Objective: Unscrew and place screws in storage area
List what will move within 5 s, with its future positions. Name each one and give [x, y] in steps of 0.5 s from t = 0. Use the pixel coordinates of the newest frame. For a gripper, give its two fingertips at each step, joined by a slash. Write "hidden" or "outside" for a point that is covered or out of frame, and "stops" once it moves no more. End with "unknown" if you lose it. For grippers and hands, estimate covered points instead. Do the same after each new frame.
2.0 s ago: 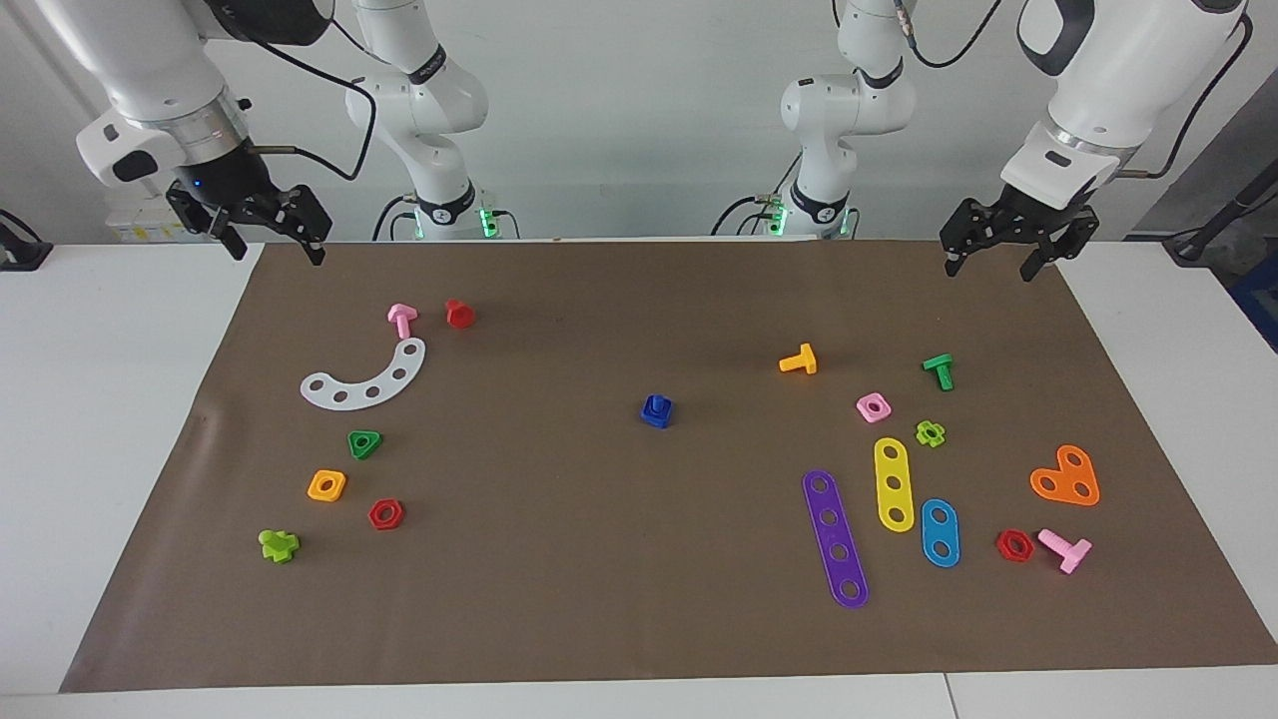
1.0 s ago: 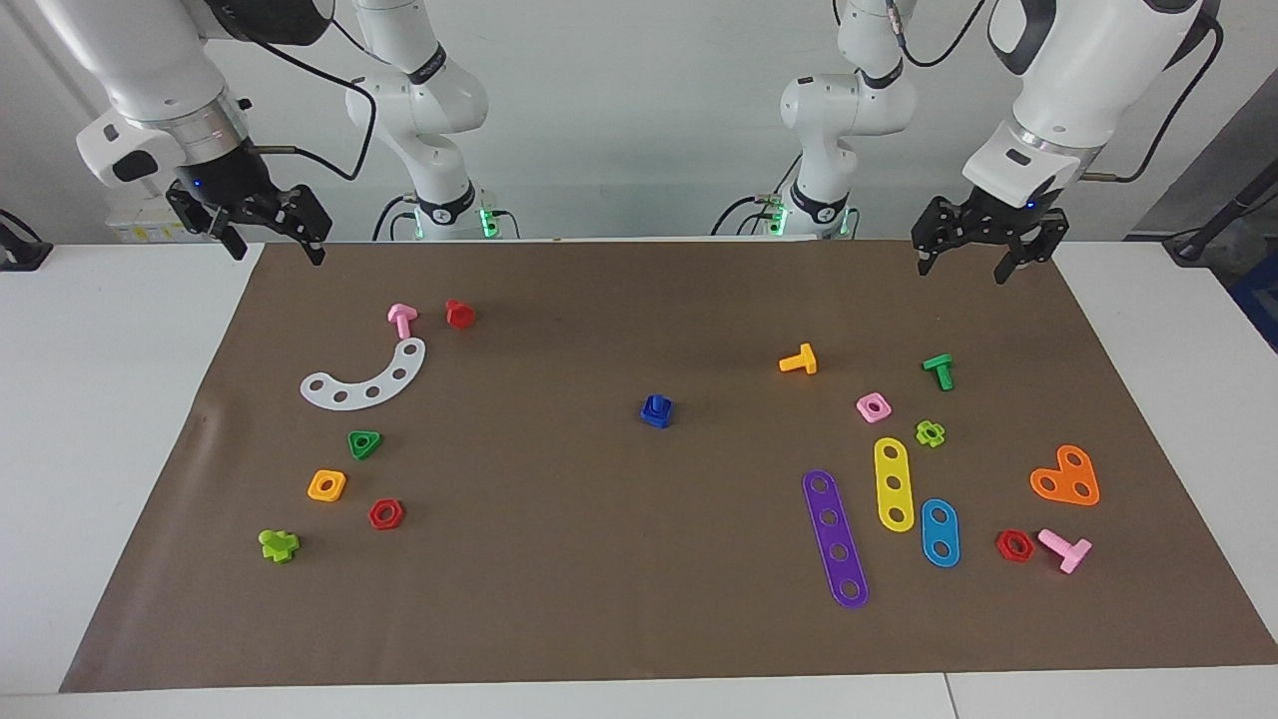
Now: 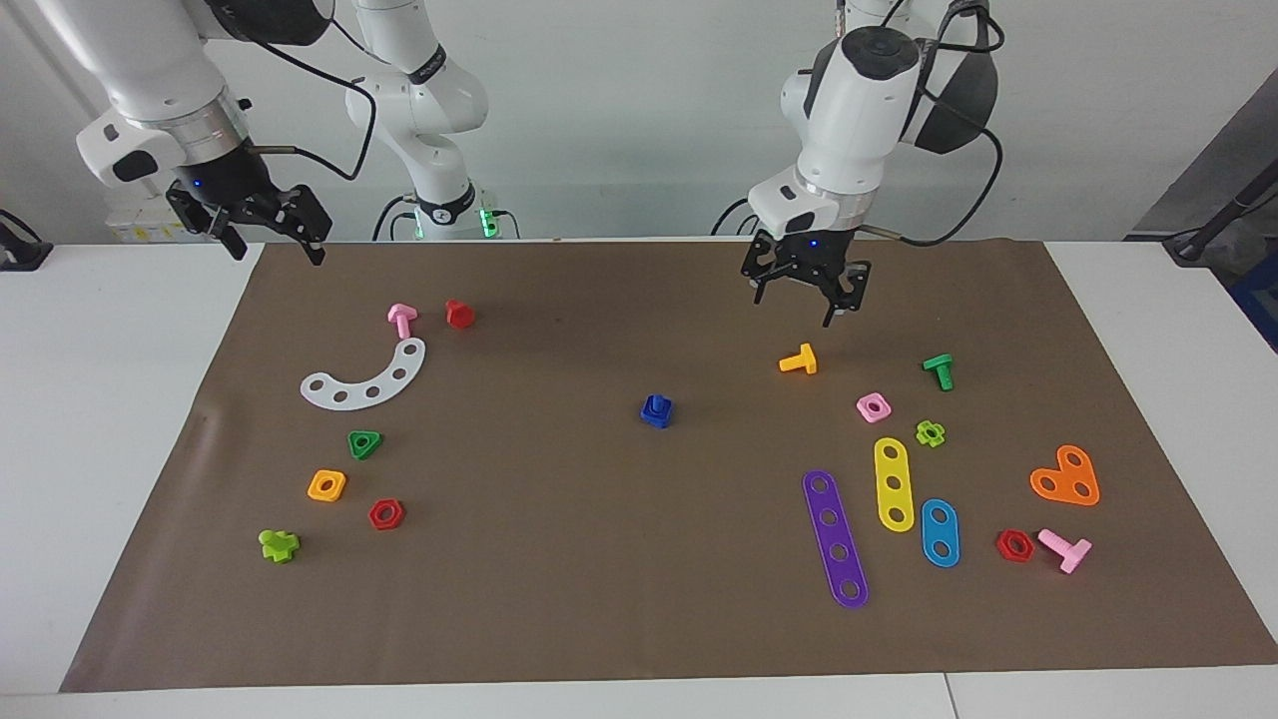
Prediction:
blue square nut: [657, 407] [657, 407] [657, 407] [657, 407] [657, 407] [657, 407] [657, 407] [662, 390] [703, 393] [787, 426] [817, 431]
robot's left gripper: [762, 301]/[825, 321] [684, 347]/[740, 368] [641, 381]/[693, 399] [633, 396]/[682, 413] [634, 400]/[678, 415] [640, 404]/[673, 415] [645, 408]/[670, 416] [647, 393]/[673, 400] [686, 390]/[714, 396] [779, 428]/[806, 429] [806, 432]/[831, 432]
robot's right gripper: [242, 254]/[315, 259] [242, 254]/[315, 259] [242, 254]/[315, 259] [242, 254]/[315, 259] [242, 254]/[315, 259] [242, 254]/[315, 259] [242, 254]/[315, 259] [242, 254]/[315, 259] [242, 253]/[315, 259] [247, 260]/[322, 264] [433, 324]/[500, 325]

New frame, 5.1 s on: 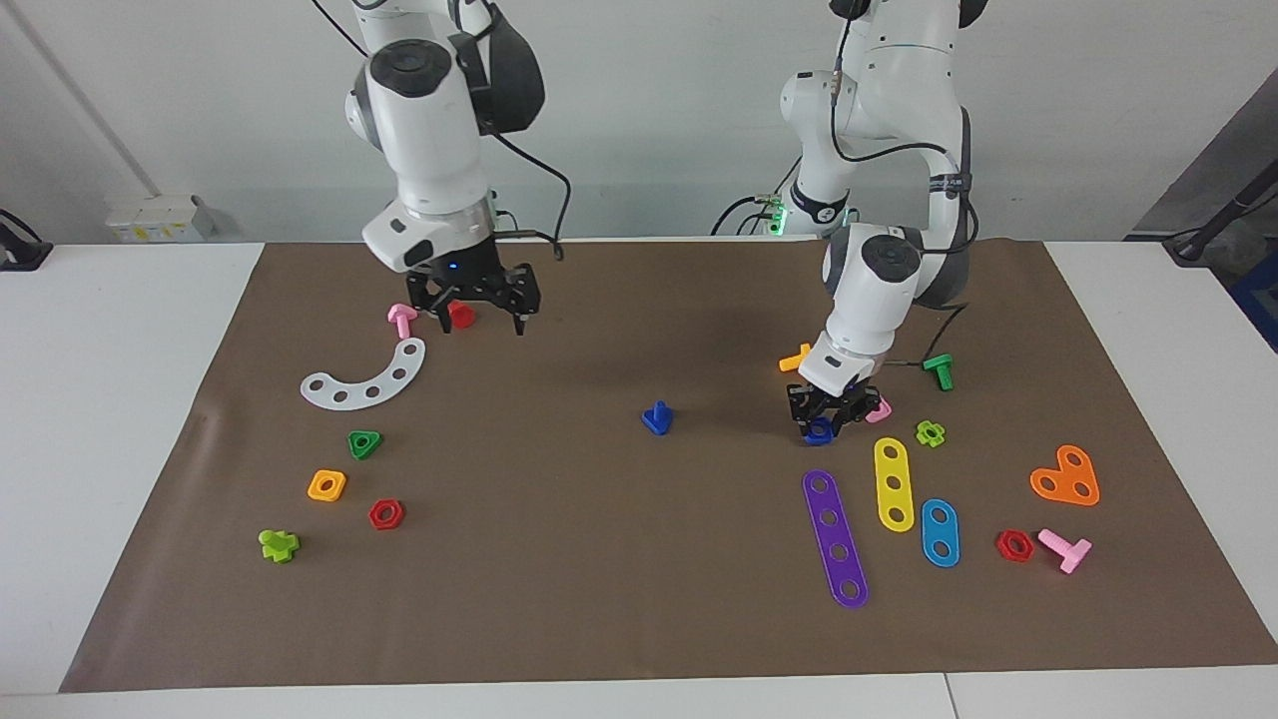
blue screw: [657, 417] [657, 417] [657, 417] [657, 417] [657, 417] [657, 417] [653, 416] [579, 406] [420, 428] [404, 436] [413, 439]
robot's left gripper: [807, 432]/[832, 432] [807, 428]/[853, 430] [846, 386]/[904, 387] [950, 318]/[1015, 321] [997, 265]/[1073, 268] [982, 255]/[1055, 260] stops
robot's right gripper: [451, 329]/[518, 331] [594, 379]/[653, 379] [631, 406]/[685, 403] [635, 417]/[679, 415] [643, 419]/[671, 417] [645, 419]/[669, 418] [650, 417]/[661, 417] [569, 405]/[581, 405] [408, 427]/[421, 427] [399, 435]/[410, 435] [403, 439]/[420, 438]

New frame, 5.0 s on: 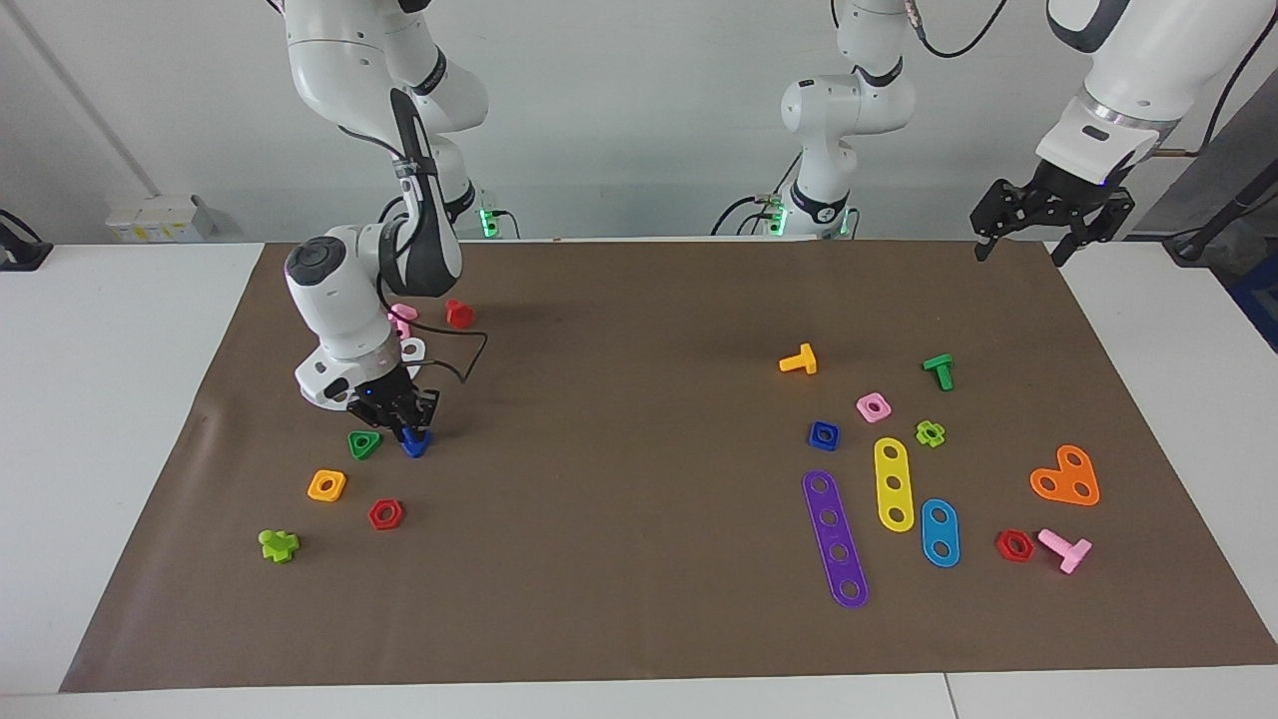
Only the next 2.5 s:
robot's right gripper: [404, 439]/[419, 438] [335, 419]/[396, 417] [241, 296]/[312, 300] [235, 256]/[307, 262] [264, 254]/[339, 259] [252, 251]/[327, 257]

